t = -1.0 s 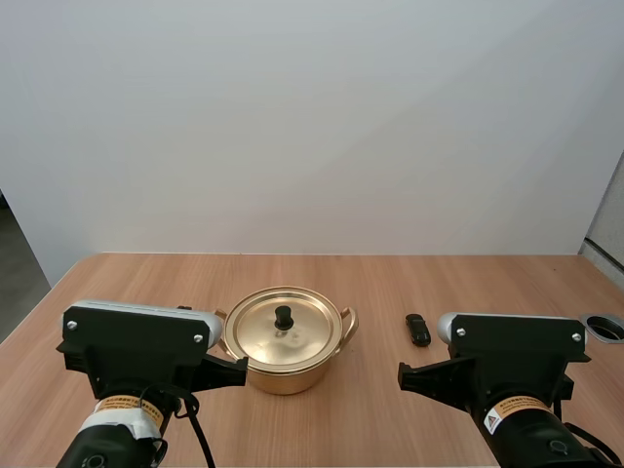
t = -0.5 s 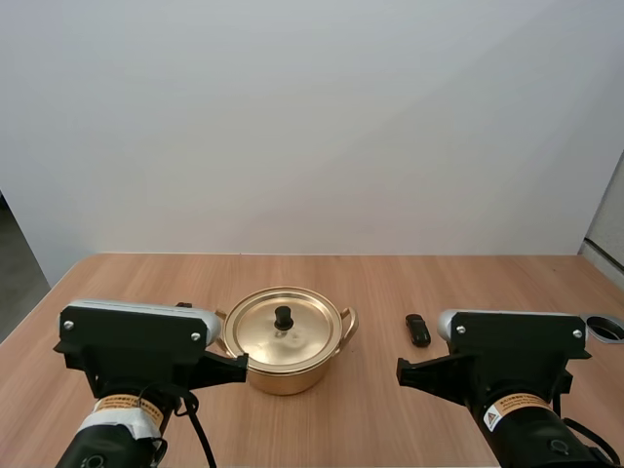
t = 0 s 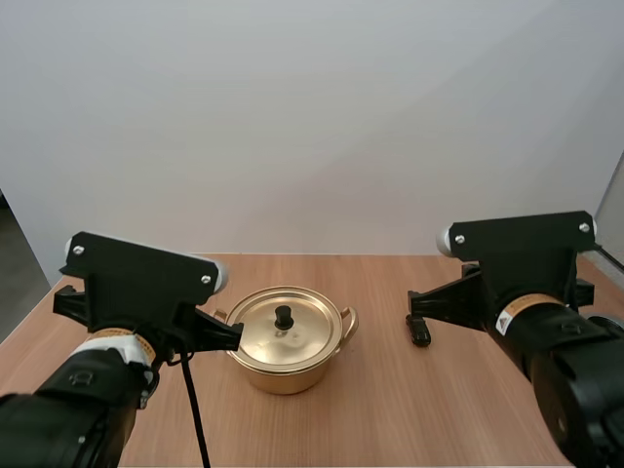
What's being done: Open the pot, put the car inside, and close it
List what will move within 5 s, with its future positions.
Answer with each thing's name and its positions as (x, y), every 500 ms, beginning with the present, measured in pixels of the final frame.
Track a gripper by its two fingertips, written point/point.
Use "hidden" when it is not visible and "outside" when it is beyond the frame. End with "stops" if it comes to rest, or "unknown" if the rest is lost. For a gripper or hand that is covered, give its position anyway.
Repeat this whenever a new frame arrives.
gold pot lid: (283, 329) (283, 329) (283, 329) (283, 329) (281, 328) (276, 307) (278, 229) (257, 111) (246, 51) (242, 40) (252, 93)
black toy car: (418, 330) (418, 330) (418, 330) (418, 330) (418, 330) (418, 330) (419, 332) hidden hidden hidden (271, 348)
robot's left gripper: (180, 286)/(180, 286) (194, 282)/(194, 282) (252, 278)/(282, 293) (275, 292)/(300, 311) (283, 311)/(296, 320) (284, 298)/(297, 308) (280, 210)/(295, 220) (254, 83)/(274, 94) (232, 1)/(258, 11) (230, 1)/(256, 10) (243, 48)/(266, 56)
robot's right gripper: (471, 274)/(471, 274) (461, 279)/(461, 279) (425, 287)/(467, 275) (409, 306)/(447, 294) (406, 320)/(443, 308) (401, 333)/(436, 325) (410, 338)/(430, 334) (389, 277)/(410, 270) (297, 283)/(316, 270) (275, 315)/(300, 293) (344, 262)/(345, 261)

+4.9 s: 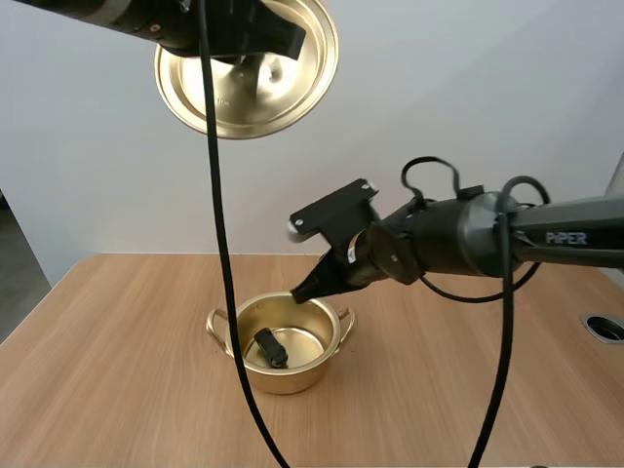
gold pot lid: (247, 62) (273, 214) (278, 306) (282, 327) stops
robot's left gripper: (238, 31)/(262, 39) (277, 194)/(294, 201) (286, 302)/(300, 309) (280, 298)/(296, 306) (275, 224)/(276, 224) (227, 129)/(227, 129) (186, 182)/(186, 182) (185, 254)/(185, 254) (138, 228)/(139, 228) (154, 242)/(154, 242) (194, 309)/(194, 309)
robot's right gripper: (329, 273)/(334, 270) (438, 222)/(438, 222) (454, 219)/(454, 219) (454, 217)/(454, 217) (456, 216)/(456, 216) (467, 182)/(467, 182) (471, 194)/(471, 194) (471, 254)/(471, 254) (469, 285)/(469, 285) (451, 311)/(451, 311) (426, 349)/(426, 349)

